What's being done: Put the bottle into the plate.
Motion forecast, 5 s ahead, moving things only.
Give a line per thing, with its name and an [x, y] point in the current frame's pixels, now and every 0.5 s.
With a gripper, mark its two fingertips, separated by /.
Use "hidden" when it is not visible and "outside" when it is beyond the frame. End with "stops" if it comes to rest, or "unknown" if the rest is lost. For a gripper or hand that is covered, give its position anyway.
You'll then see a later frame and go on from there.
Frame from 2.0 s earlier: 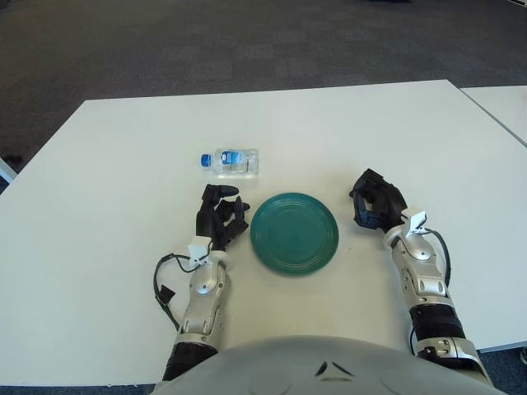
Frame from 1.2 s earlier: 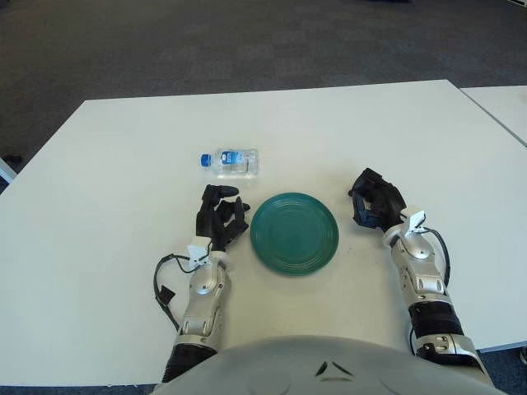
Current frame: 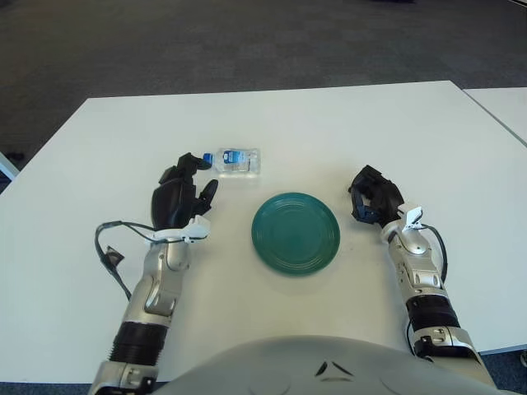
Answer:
left gripper: [216, 181]/[210, 165] [232, 158]/[219, 117] [232, 160]/[221, 114] [238, 165]/[230, 121] [241, 171]/[232, 126] [237, 171]/[231, 128] [233, 170]/[230, 130] [228, 169]/[228, 131] [225, 170]/[226, 137] [223, 170]/[223, 143] [221, 171]/[221, 148]
right gripper: [354, 190]/[350, 190] [353, 190]/[349, 189] [356, 191]/[351, 190] [354, 193]/[350, 191] [353, 196]/[348, 194] [351, 201]/[345, 198] [348, 206]/[340, 202] [346, 211]/[335, 207] [346, 216]/[334, 209] [345, 220]/[333, 211] [345, 224]/[331, 212]

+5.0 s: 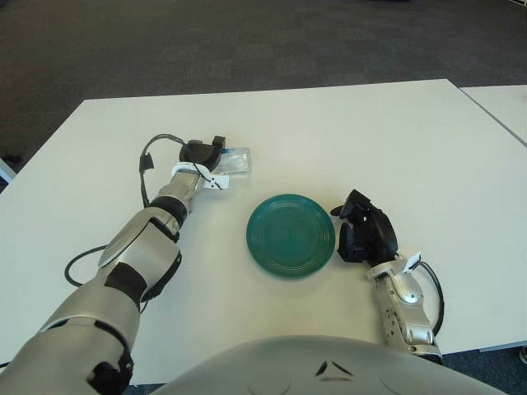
clear plastic bottle with blue cap: [224, 161] [227, 163] [243, 163] [254, 167] [263, 170] [277, 186] [294, 215] [300, 227] [298, 227] stops
left gripper: [221, 171]/[221, 148] [223, 173]/[224, 149] [236, 176]/[238, 149] [246, 183]/[249, 152] [252, 186]/[258, 154] [262, 201]/[272, 168] [274, 228]/[291, 195] [278, 239]/[296, 206] [277, 239]/[293, 206] stops
right gripper: [345, 224]/[331, 212] [345, 221]/[332, 210] [346, 216]/[333, 206] [353, 199]/[343, 193] [355, 184]/[347, 181] [352, 173]/[349, 173] [350, 166]/[350, 167] [349, 165]/[351, 166] [350, 166]/[351, 168] [350, 167]/[350, 169] [350, 169]/[347, 170]

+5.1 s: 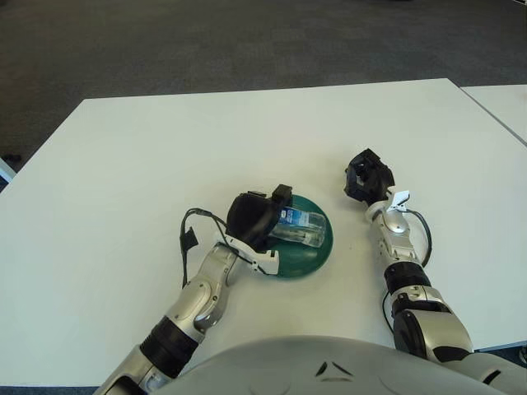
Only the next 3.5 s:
left gripper: [278, 239]/[290, 205] [292, 245]/[297, 198] [285, 232]/[285, 182] [277, 219]/[273, 166] [269, 206]/[260, 151] [215, 170]/[212, 151] [199, 167]/[197, 162] [205, 172]/[203, 168]

